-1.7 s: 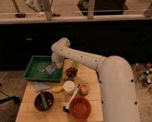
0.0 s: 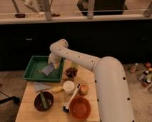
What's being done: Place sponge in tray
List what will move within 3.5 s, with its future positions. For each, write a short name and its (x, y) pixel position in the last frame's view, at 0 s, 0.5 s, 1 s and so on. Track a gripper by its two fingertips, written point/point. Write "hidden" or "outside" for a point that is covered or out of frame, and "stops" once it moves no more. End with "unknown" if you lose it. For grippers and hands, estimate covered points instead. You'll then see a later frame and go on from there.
blue-gray sponge: (48, 69) (47, 69) (48, 69) (49, 69) (49, 68) (49, 67) (49, 68) (51, 71)
robot's right gripper: (52, 67)/(52, 66) (52, 66)/(52, 65) (52, 66)/(52, 66) (53, 66)/(52, 66) (53, 67)/(50, 64) (56, 69)/(48, 61) (57, 69)/(47, 59) (58, 69)/(48, 59)

